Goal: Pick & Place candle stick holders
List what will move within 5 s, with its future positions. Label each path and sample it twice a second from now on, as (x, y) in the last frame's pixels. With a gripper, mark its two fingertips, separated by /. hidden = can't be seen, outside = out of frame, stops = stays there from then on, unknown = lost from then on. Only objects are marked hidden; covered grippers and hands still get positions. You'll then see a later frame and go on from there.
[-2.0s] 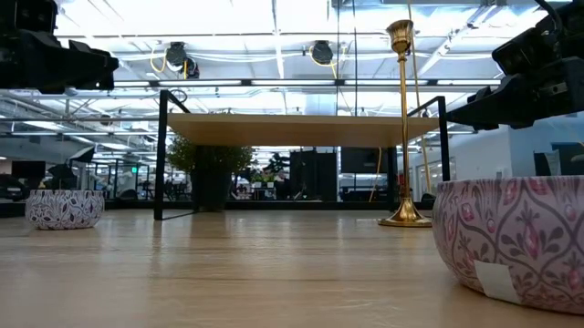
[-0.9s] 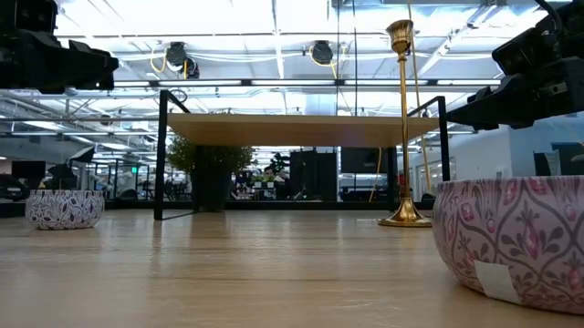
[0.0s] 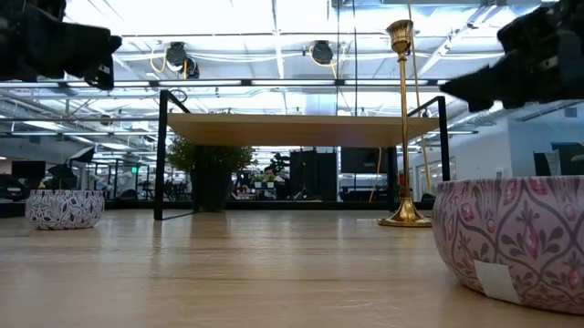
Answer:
gold candlestick holder: (403, 123) (403, 123) (403, 123) (403, 123) (403, 123) (403, 123) (403, 123) (403, 123) (401, 112) (377, 70) (350, 40)
wooden shelf with black frame: (301, 155) (301, 155) (301, 155) (294, 155) (289, 155) stops
robot's left gripper: (119, 40)/(108, 34) (119, 18)/(108, 9) (137, 7)/outside outside outside outside outside outside outside outside outside
robot's right gripper: (451, 85)/(446, 87) (450, 47)/(442, 54) (442, 52)/(426, 70) (421, 60)/(406, 77) (412, 51)/(396, 68) (418, 39)/(405, 52) (420, 31)/(410, 47) (398, 77)/(394, 87) (392, 83)/(391, 84) outside outside

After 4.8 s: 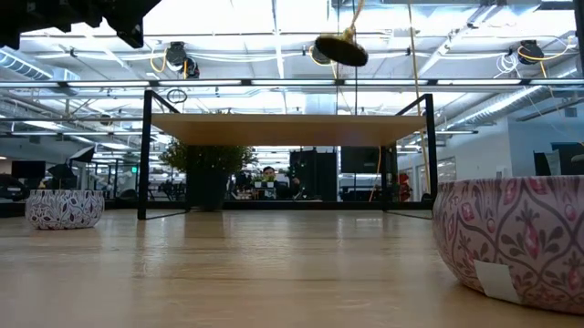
gold candlestick holder: (347, 32) (354, 51) (355, 66) stops
robot's right gripper: outside (351, 17)/(351, 17) (350, 53)/(351, 53) (348, 54)/(353, 57) (357, 47)/(364, 53) (431, 23)/(426, 41) outside/(567, 44) outside outside stops

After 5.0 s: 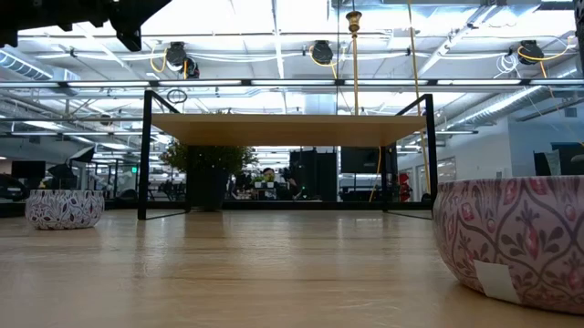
gold candlestick holder: hidden hidden (516, 69) (416, 55) (364, 66) (355, 68) (357, 68) (352, 68) (330, 65) (308, 62) (282, 57)
robot's right gripper: outside outside outside outside (343, 21)/(343, 23) (341, 21)/(341, 23) (341, 24)/(341, 25) (341, 24)/(341, 26) (342, 16)/(339, 28) (343, 23)/(340, 42) (345, 44)/(344, 60)

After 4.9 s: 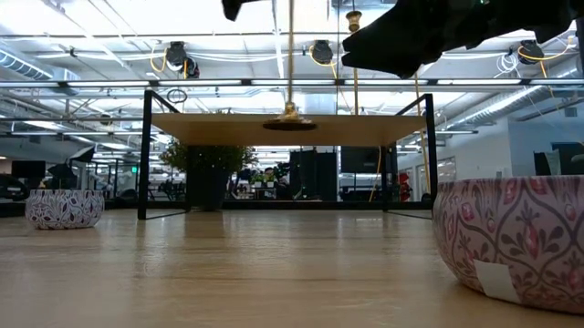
gold candlestick holder: (290, 60) (248, 46) (214, 49) (212, 60) (221, 68) (221, 68) (218, 69) stops
robot's left gripper: outside outside (223, 2)/(224, 1) (220, 32)/(221, 32) (229, 51)/(230, 50) (229, 53)/(233, 51) (225, 56)/(231, 54) (215, 54)/(226, 51) (197, 38)/(201, 28) (97, 20)/outside outside

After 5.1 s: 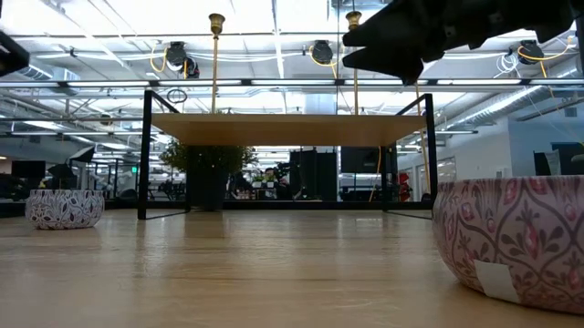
black candlestick holder: hidden hidden hidden hidden (101, 12) (174, 27) (247, 43) (289, 56) (283, 66) (276, 75) (273, 81)
robot's left gripper: outside outside outside outside outside outside outside (277, 20)/(286, 15) (265, 38)/(275, 34) (268, 51)/(277, 47) (267, 59)/(276, 55)
robot's right gripper: (344, 41)/(345, 61) (340, 26)/(341, 48) (340, 26)/(341, 49) (340, 26)/(341, 49) (340, 27)/(341, 49) (351, 63)/(351, 79) (373, 68)/(362, 87) (379, 73)/(366, 92) (377, 69)/(364, 89) stops

